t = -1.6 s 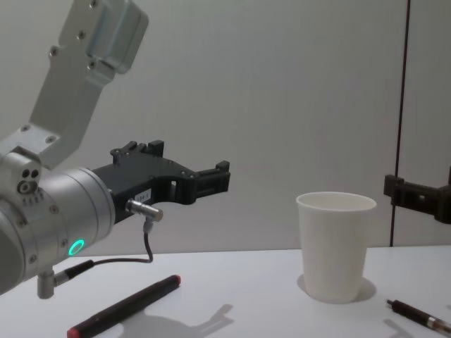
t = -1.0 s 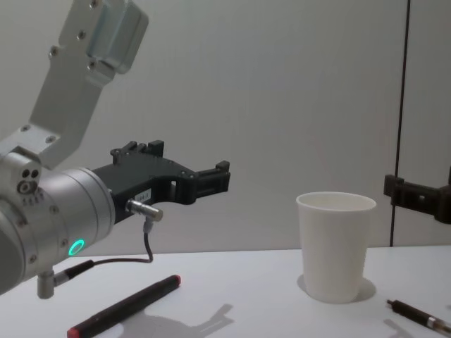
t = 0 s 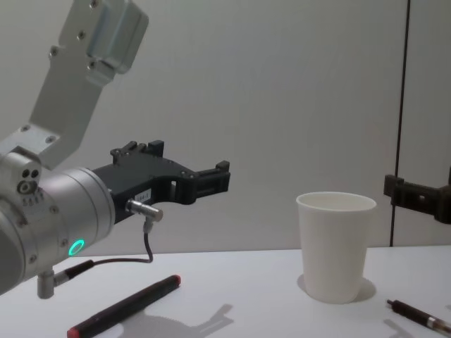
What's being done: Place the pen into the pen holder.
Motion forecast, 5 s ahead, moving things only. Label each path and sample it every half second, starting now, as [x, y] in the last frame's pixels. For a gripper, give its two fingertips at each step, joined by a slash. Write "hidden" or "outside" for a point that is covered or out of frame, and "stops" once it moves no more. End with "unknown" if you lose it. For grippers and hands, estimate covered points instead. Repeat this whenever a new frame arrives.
right gripper: [389, 184]/[450, 174] [394, 194]/[450, 184] [398, 203]/[450, 194] [424, 231]/[450, 223] [446, 274]/[450, 266] [449, 295]/[450, 286] [449, 304]/[450, 294] [440, 310]/[450, 300] [429, 318]/[450, 306] [420, 328]/[450, 316] [415, 334]/[450, 322]

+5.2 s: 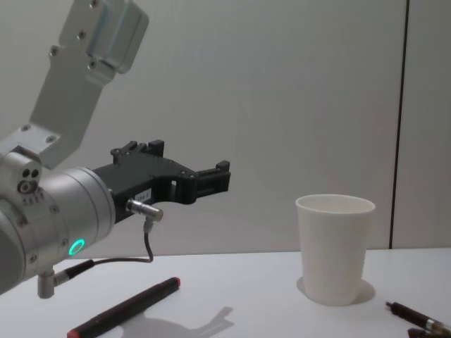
black click pen: [428, 321] [428, 321] [428, 321] [428, 321] [428, 321] [428, 321] [431, 321] [435, 319] [437, 314] [434, 282] [433, 223]
right gripper: [413, 337]/[450, 324] [414, 337]/[450, 325] [416, 337]/[450, 325] [422, 333]/[450, 323] [427, 331]/[450, 322] [431, 330]/[450, 322] [436, 328]/[450, 320] [441, 323]/[450, 317] [444, 320]/[450, 314] [440, 290]/[450, 285] [440, 233]/[450, 228]

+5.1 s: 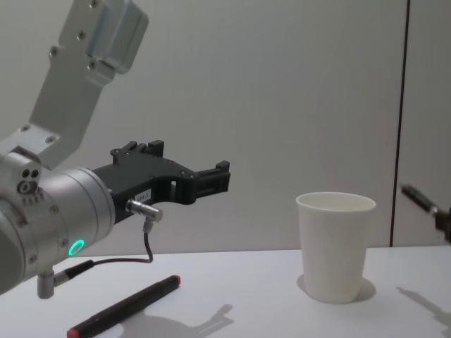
black click pen: [433, 211] [413, 169] [393, 127] [372, 85] [337, 102] [316, 118] [307, 126] [322, 211] [327, 235] stops
right gripper: [440, 220]/[450, 215] [418, 178]/[431, 173] [397, 136]/[411, 130] [375, 94]/[390, 87] [341, 112]/[355, 105] [321, 129]/[334, 121] [312, 137]/[325, 130] [298, 145]/[329, 127] [293, 147]/[343, 119] [334, 133]/[392, 109] [354, 134]/[414, 113]

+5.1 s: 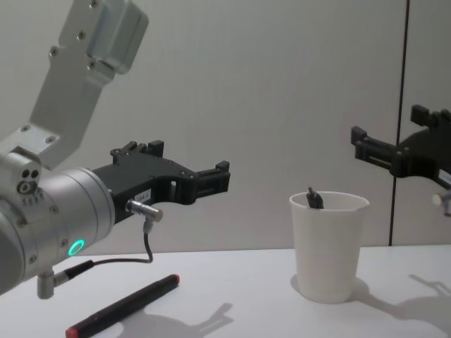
left gripper: [158, 148]/[224, 170] [158, 148]/[224, 170] [158, 148]/[224, 170] [158, 148]/[224, 170] [154, 156]/[219, 177] [145, 173]/[206, 194] [136, 197]/[192, 222] [120, 233]/[171, 260] [100, 268]/[148, 293] [92, 287]/[140, 313] [89, 301]/[137, 326]
right gripper: [357, 134]/[417, 114] [379, 156]/[441, 141] [388, 181]/[450, 170] stops

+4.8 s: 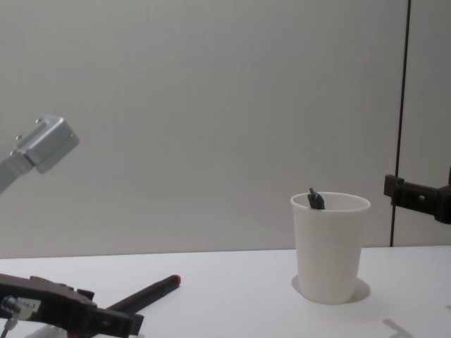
black marker with red ends: [125, 308] [125, 308] [125, 308] [125, 308] [125, 308] [125, 308] [125, 308] [126, 308] [126, 307] [129, 258] [147, 195]
left gripper: [89, 298]/[137, 324] [89, 305]/[137, 330] [91, 307]/[137, 331] [93, 308]/[135, 330] [94, 308]/[131, 327] [95, 309]/[126, 324] [98, 310]/[121, 322] [102, 312]/[114, 320] [102, 311]/[114, 319] [105, 263]/[117, 270] [121, 203]/[135, 209]

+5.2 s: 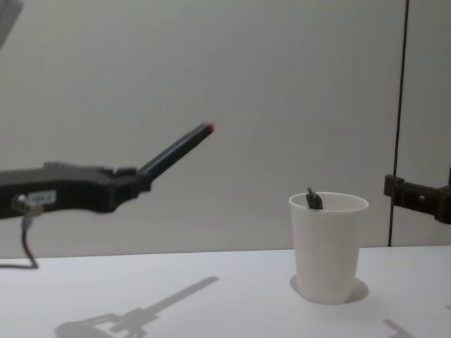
black marker with red ends: [158, 166] [234, 98] [299, 68] [330, 68] [336, 88] [336, 94] stops
left gripper: [132, 176]/[146, 182] [200, 117]/[216, 125] [263, 90]/[279, 97] [291, 94]/[308, 103] [298, 111]/[314, 120] [299, 115]/[315, 124] stops
right gripper: [389, 184]/[450, 174] [389, 184]/[450, 174] [389, 184]/[450, 174] [389, 184]/[450, 174] [389, 184]/[450, 174] [384, 166]/[446, 162] [381, 130]/[435, 142] [382, 94]/[421, 130] [386, 74]/[418, 121] [386, 57]/[412, 115] [369, 56]/[391, 115]

